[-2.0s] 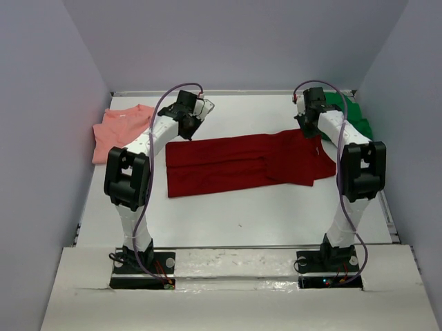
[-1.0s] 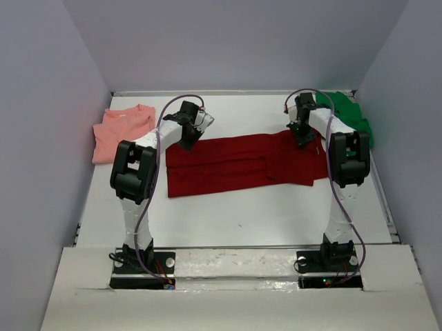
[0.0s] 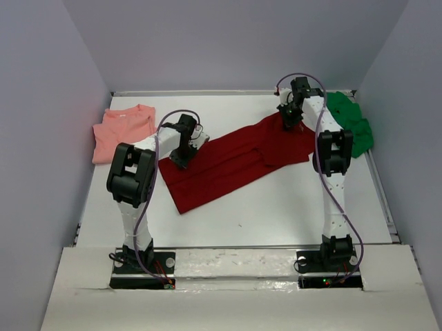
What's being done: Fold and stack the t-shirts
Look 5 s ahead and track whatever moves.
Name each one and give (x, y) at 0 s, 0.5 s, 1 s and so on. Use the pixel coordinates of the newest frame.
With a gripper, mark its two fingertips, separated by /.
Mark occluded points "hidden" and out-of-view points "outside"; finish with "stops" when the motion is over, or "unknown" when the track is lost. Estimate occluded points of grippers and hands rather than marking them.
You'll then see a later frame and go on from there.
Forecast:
dark red t-shirt: (237, 160) (235, 161) (232, 162) (231, 163) (231, 163) (231, 163) (231, 163) (231, 163) (240, 154) (244, 151) (244, 150)
left gripper: (184, 168)/(185, 168) (187, 177)/(189, 177) (191, 186)/(192, 186) (194, 192)/(195, 192) (197, 169)/(199, 169) (175, 147)/(176, 147) (161, 146)/(162, 146) (159, 148)/(160, 148) (159, 149)/(160, 149) (162, 149)/(163, 149) (176, 148)/(177, 148)
right gripper: (287, 128)/(289, 128) (278, 123)/(280, 123) (270, 117)/(271, 117) (262, 111)/(263, 111) (274, 106)/(275, 106) (273, 124)/(274, 124) (267, 123)/(269, 123) (269, 127)/(270, 127) (273, 121)/(274, 121) (278, 120)/(280, 120) (287, 117)/(289, 117)

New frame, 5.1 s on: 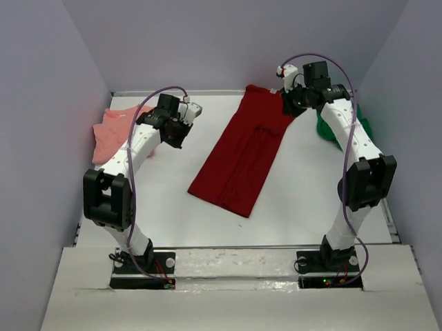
dark red t-shirt: (244, 150) (244, 150) (244, 150) (244, 150) (243, 152) (239, 162) (236, 170) stops
left gripper: (180, 148)/(181, 148) (213, 122)/(214, 122) (227, 124)/(229, 124) (233, 130)/(234, 130) (231, 134)/(232, 134) (226, 141)/(228, 141) (226, 149)/(227, 149) (231, 155)/(233, 155) (227, 130)/(228, 130) (224, 139)/(225, 139) (224, 143)/(225, 143)
right gripper: (289, 116)/(291, 116) (308, 165)/(309, 166) (306, 181)/(307, 181) (304, 178)/(305, 179) (303, 179)/(305, 179) (303, 179)/(304, 179) (300, 174)/(302, 174) (297, 159)/(298, 161) (270, 140)/(272, 141) (265, 146)/(267, 147) (264, 150)/(265, 151)

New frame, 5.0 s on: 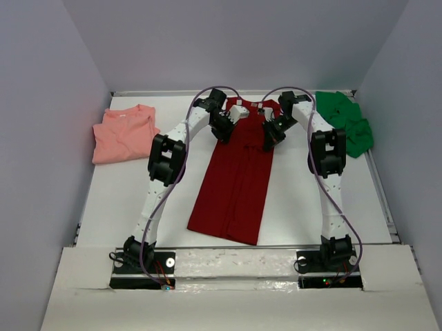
dark red t-shirt: (237, 173) (239, 168) (245, 157) (246, 154) (247, 154) (247, 154) (247, 154) (246, 152) (247, 149) (250, 146) (251, 146)
left gripper: (224, 143)/(225, 143) (225, 139)/(227, 139) (224, 132)/(225, 132) (223, 128)/(224, 128) (222, 138)/(223, 138) (224, 149)/(226, 149) (230, 154)/(231, 154) (232, 153)/(233, 153) (233, 150)/(235, 150) (230, 141)/(233, 140) (222, 126)/(229, 124)
right gripper: (264, 150)/(265, 151) (264, 143)/(266, 143) (267, 129)/(268, 130) (269, 124)/(271, 125) (270, 140)/(272, 141) (269, 156)/(270, 156) (266, 162)/(267, 163) (264, 163)/(265, 164) (264, 158)/(265, 159) (268, 147)/(271, 147) (275, 137)/(282, 135)

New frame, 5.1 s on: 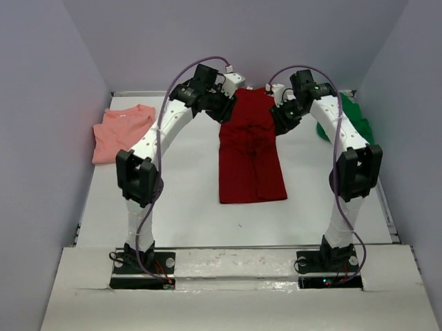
left gripper: (220, 123)/(229, 121) (206, 181)/(215, 180) (201, 187)/(211, 184) (209, 192)/(217, 193) (215, 200)/(223, 202) (219, 201)/(226, 203) (223, 202)/(224, 202) (224, 199)/(225, 199) (224, 199)/(225, 199) (223, 198)/(225, 198) (224, 194)/(225, 194)
right gripper: (276, 135)/(284, 133) (285, 192)/(293, 188) (283, 192)/(291, 189) (282, 195)/(290, 192) (282, 194)/(291, 190) (282, 193)/(291, 189) (282, 193)/(290, 190) (280, 195)/(288, 192) (283, 199)/(287, 197) (287, 198)/(289, 197) (290, 194)/(292, 193)

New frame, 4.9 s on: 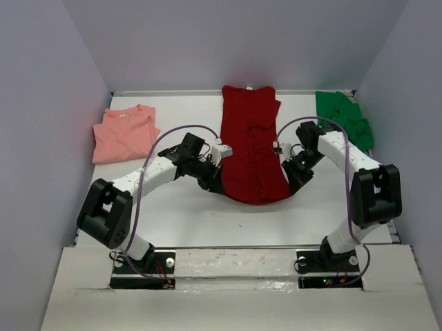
dark red t-shirt: (251, 147) (252, 146) (253, 142) (252, 136) (251, 133) (251, 130) (251, 129) stops
left gripper: (224, 194)/(225, 194) (224, 192)/(226, 192) (227, 181)/(228, 181) (226, 167)/(228, 167) (223, 154)/(224, 154) (221, 141)/(223, 141) (222, 134)/(224, 134) (222, 135)/(223, 135) (221, 133)/(223, 133) (220, 131)/(222, 131) (219, 129)/(223, 128)
right gripper: (290, 195)/(291, 194) (291, 189)/(293, 188) (290, 179)/(291, 179) (285, 168)/(287, 167) (283, 153)/(284, 152) (282, 141)/(283, 140) (281, 136)/(283, 136) (280, 133)/(281, 132) (280, 130)/(281, 129) stops

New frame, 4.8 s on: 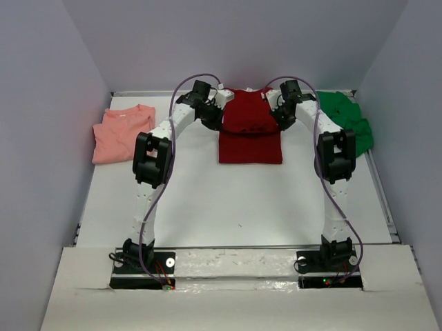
left gripper: (220, 130)/(222, 130) (217, 128)/(225, 123) (173, 98)/(184, 101) (158, 130)/(169, 132) (146, 153)/(157, 155) (142, 154)/(153, 155) stops
right gripper: (280, 131)/(282, 130) (279, 131)/(287, 124) (304, 105)/(311, 103) (276, 127)/(280, 126) (253, 143)/(255, 143) (253, 143)/(255, 143) (254, 140)/(256, 140) (258, 132)/(260, 132) (261, 126)/(263, 126) (265, 125)/(267, 125) (266, 134)/(268, 134)

